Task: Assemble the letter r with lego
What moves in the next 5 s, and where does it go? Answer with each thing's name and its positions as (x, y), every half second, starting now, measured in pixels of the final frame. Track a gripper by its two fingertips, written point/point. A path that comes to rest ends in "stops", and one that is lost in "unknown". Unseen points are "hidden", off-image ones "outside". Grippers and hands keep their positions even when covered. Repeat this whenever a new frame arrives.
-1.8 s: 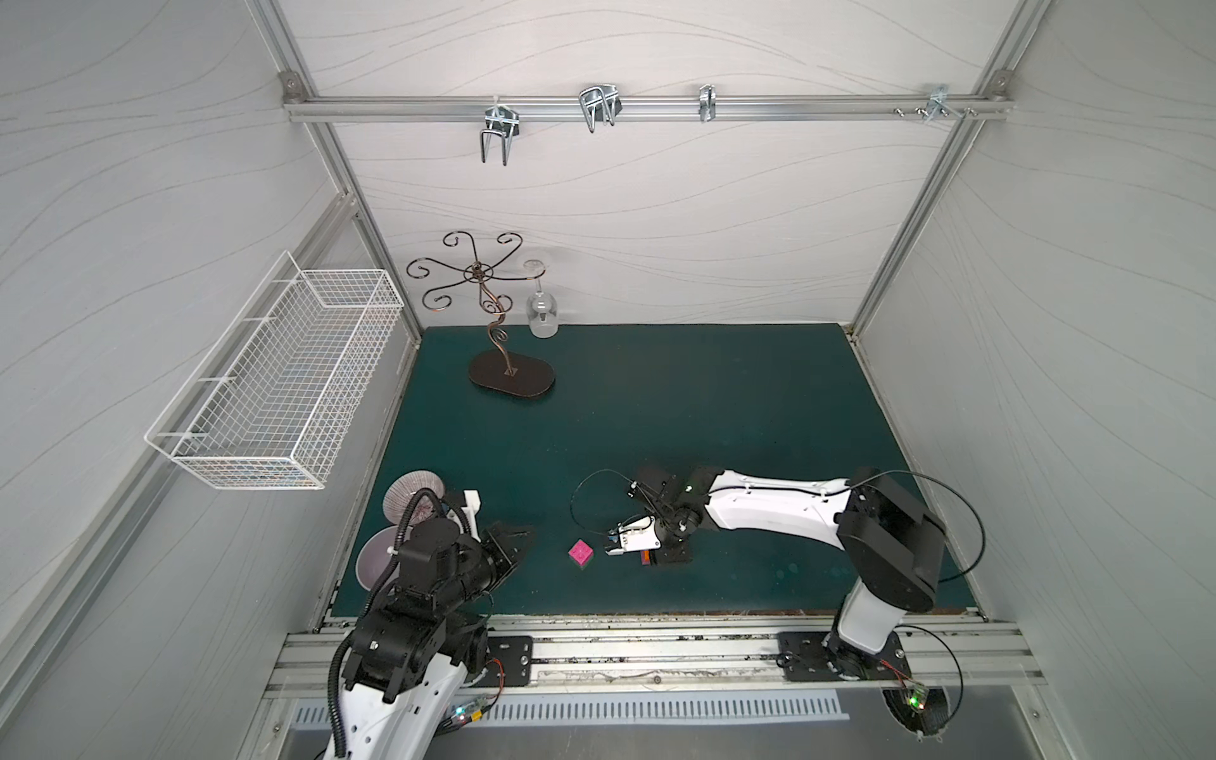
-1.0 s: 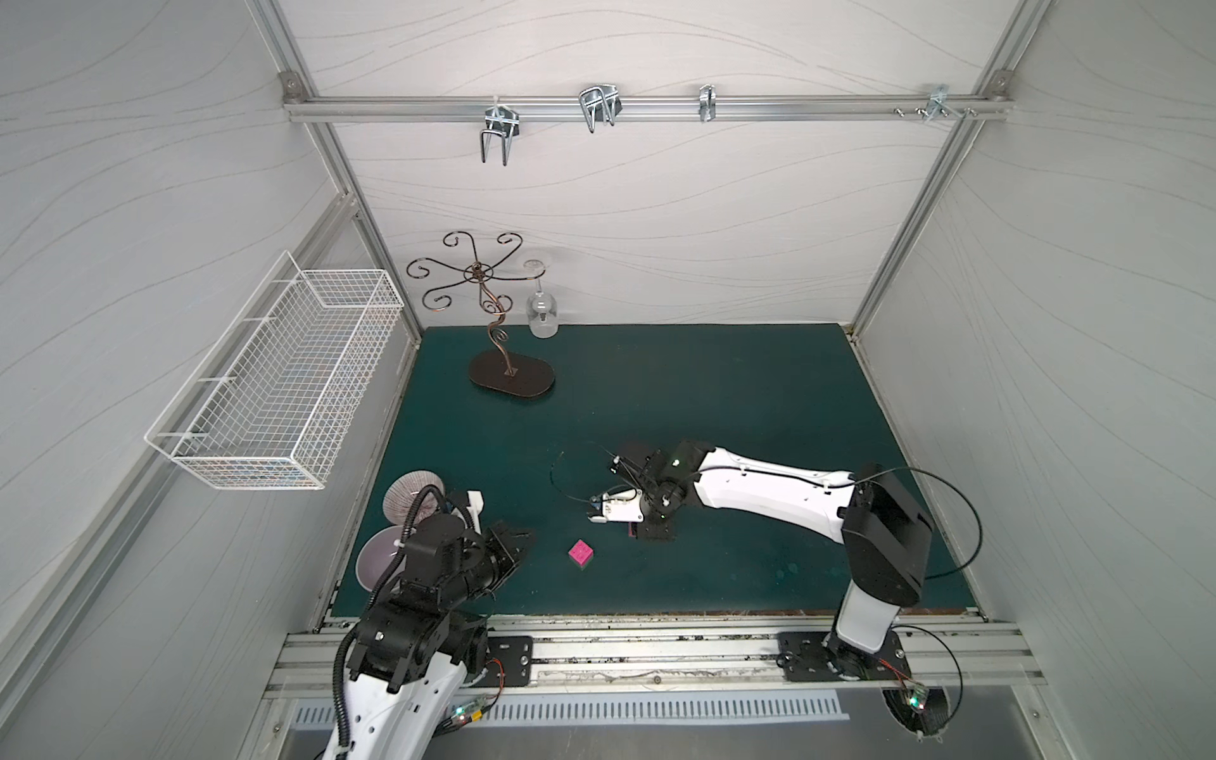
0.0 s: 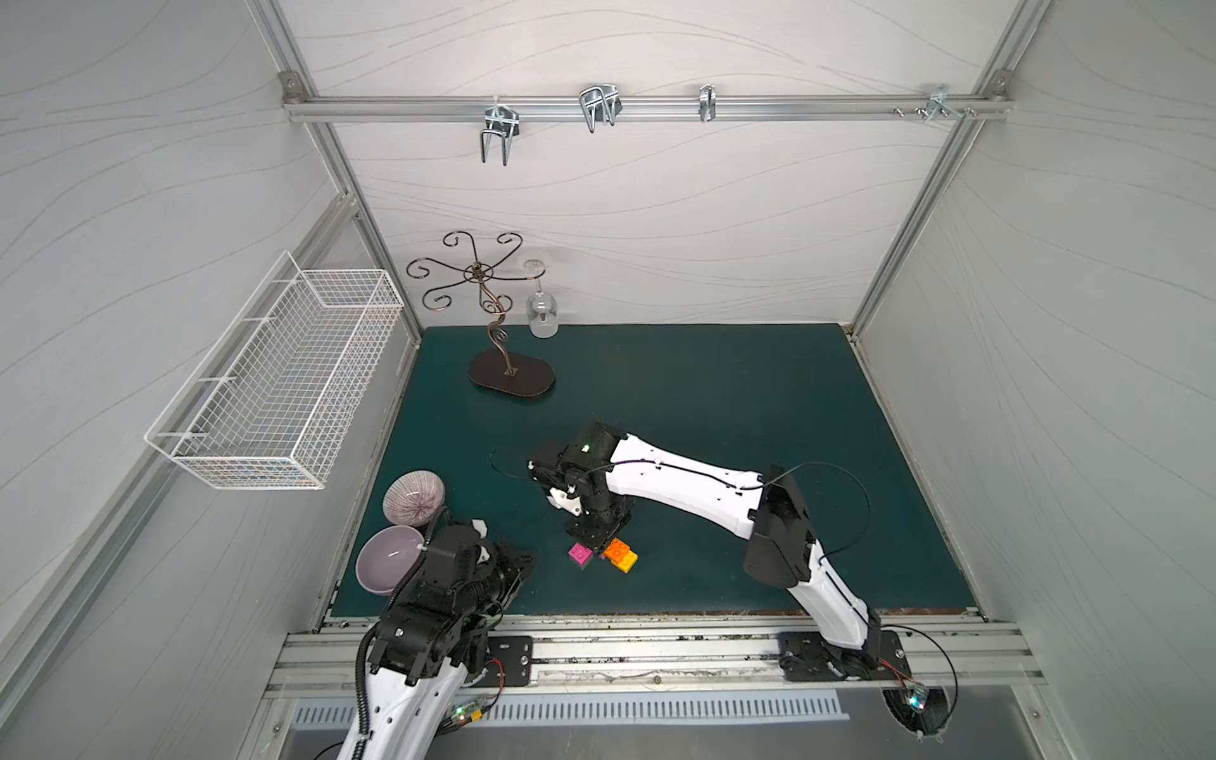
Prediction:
orange and yellow lego piece: (619, 555) (602, 555) stops
right gripper: (599, 555)/(612, 541) (581, 555)/(596, 541) (579, 564)/(594, 549) stops

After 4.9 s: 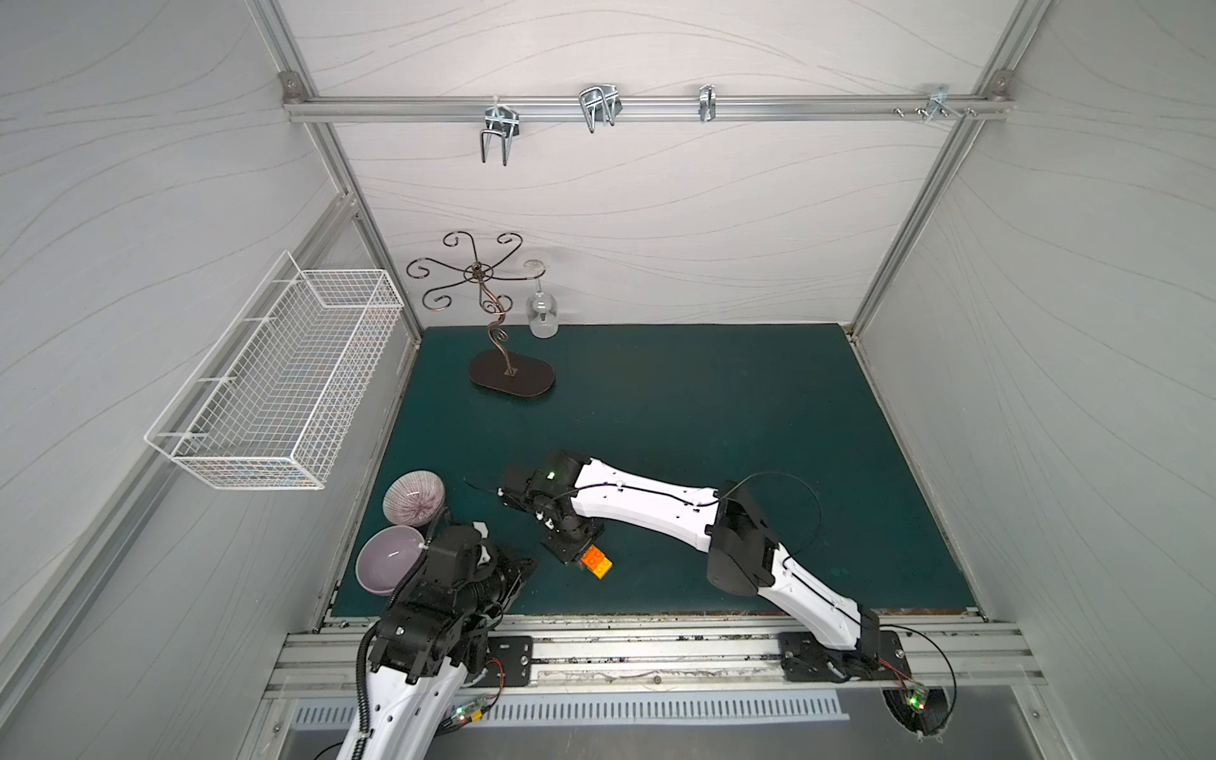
orange and yellow lego piece: (595, 560) (595, 562) (595, 562) (600, 556) (627, 525) (638, 505) (654, 498) stops
pink and green lego block: (581, 553) (581, 553) (581, 553) (586, 548) (608, 522) (617, 502) (633, 498) stops
left gripper: (530, 557)/(532, 566) (530, 557)/(532, 566) (530, 557)/(532, 566) (530, 557)/(532, 566) (532, 558)/(534, 568) (534, 560)/(534, 570) (532, 562)/(532, 574) (541, 514)/(543, 528) (540, 442)/(542, 470) (515, 439)/(518, 464) (518, 439)/(522, 464)
right gripper: (572, 562)/(587, 547) (573, 564)/(588, 548) (574, 564)/(589, 549) (580, 555)/(595, 542) (610, 517)/(625, 507) (623, 496)/(638, 488) (635, 477)/(654, 477) (665, 443)/(679, 443) (768, 435)/(769, 409) (773, 467)/(773, 442) (768, 453)/(768, 429)

